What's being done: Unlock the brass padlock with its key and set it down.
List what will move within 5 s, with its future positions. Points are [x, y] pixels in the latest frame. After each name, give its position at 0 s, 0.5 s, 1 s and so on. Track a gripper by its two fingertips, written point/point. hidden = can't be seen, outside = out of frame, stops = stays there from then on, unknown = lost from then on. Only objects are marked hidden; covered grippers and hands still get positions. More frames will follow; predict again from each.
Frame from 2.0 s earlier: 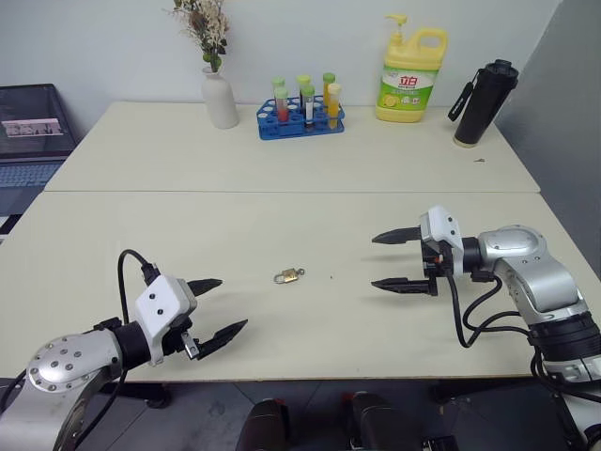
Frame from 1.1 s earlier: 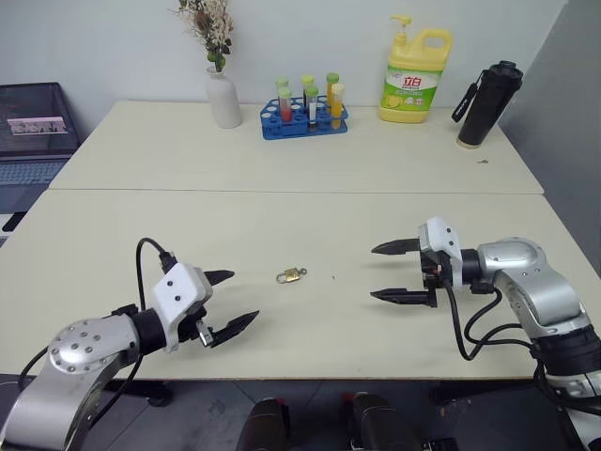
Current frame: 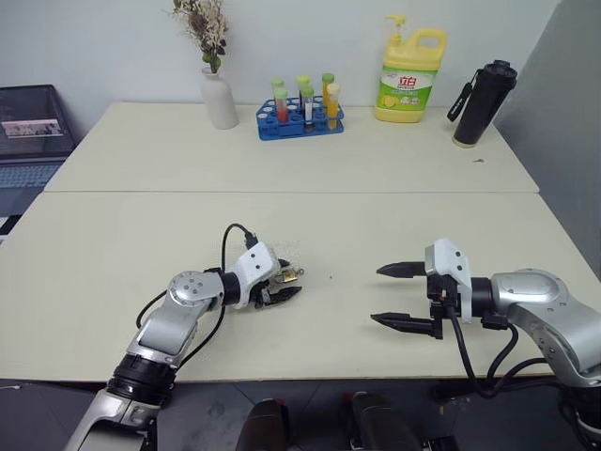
brass padlock: [286, 276] [288, 278] [318, 252] [331, 250] [329, 251] [330, 254] stops
small metal key: [300, 272] [301, 275] [335, 251] [348, 250] [346, 252] [347, 255] stops
left gripper: [290, 263]/[302, 288] [293, 272]/[299, 284] [328, 243]/[327, 257] [341, 241]/[337, 257] [338, 242]/[335, 258] stops
right gripper: [377, 272]/[370, 316] [378, 268]/[372, 313] [388, 252]/[375, 290] [368, 238]/[354, 269] [350, 244]/[340, 266] [344, 253]/[343, 257] [344, 254]/[344, 258] [344, 254]/[343, 257] [343, 253]/[342, 256] [342, 250]/[339, 260] [340, 248]/[332, 268]

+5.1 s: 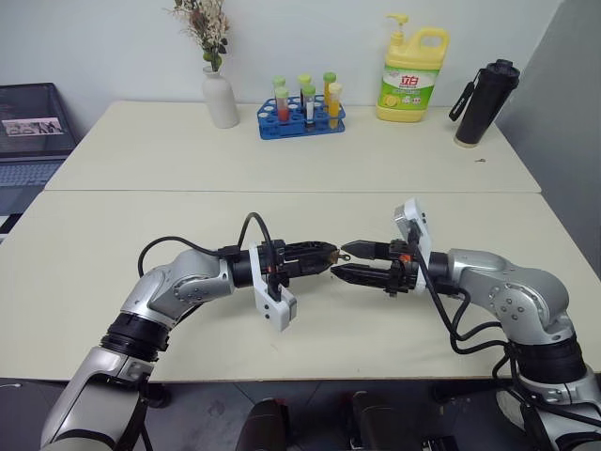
brass padlock: [328, 256] [329, 253] [331, 249] [333, 245] [338, 246] [332, 248] [332, 250] stops
small metal key: [344, 257] [346, 255] [349, 252] [351, 249] [356, 248] [351, 250] [352, 252] stops
left gripper: [337, 247]/[333, 263] [331, 245]/[330, 269] [324, 242]/[326, 276] [316, 239]/[322, 283] [296, 206]/[302, 218] [322, 240]/[318, 248] [323, 247]/[323, 255] [332, 256]/[332, 260] [327, 261]/[327, 265] [330, 264]/[330, 269] [334, 253]/[334, 257]
right gripper: [340, 247]/[331, 270] [340, 245]/[333, 264] [342, 243]/[336, 258] [344, 241]/[340, 252] [349, 241]/[344, 252] [344, 242]/[340, 255] stops

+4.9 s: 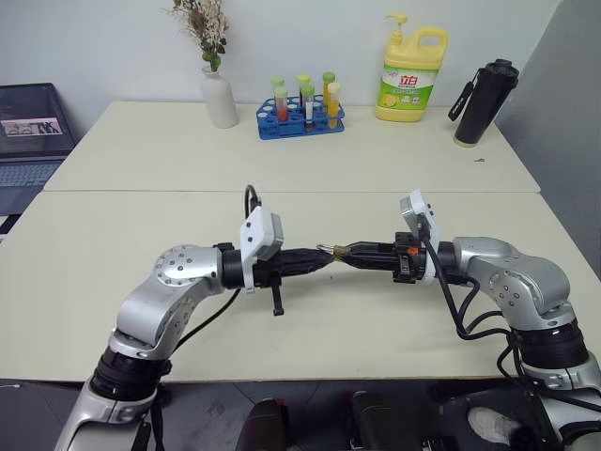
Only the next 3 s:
brass padlock: [335, 252] [339, 251] [339, 253] [338, 256] [337, 272] [336, 289] [337, 301]
small metal key: [354, 255] [354, 257] [354, 258] [352, 261] [352, 277] [352, 292] [354, 303]
left gripper: [333, 255]/[333, 258] [336, 246]/[336, 250] [332, 248]/[332, 252] [339, 242]/[339, 246] [325, 259]/[324, 275] [310, 276]/[309, 303] [300, 288]/[300, 321]
right gripper: [347, 246]/[342, 258] [347, 247]/[343, 259] [347, 248]/[343, 260] [347, 251]/[342, 263] [345, 269]/[341, 279] [344, 286]/[340, 294] [346, 299]/[341, 305]

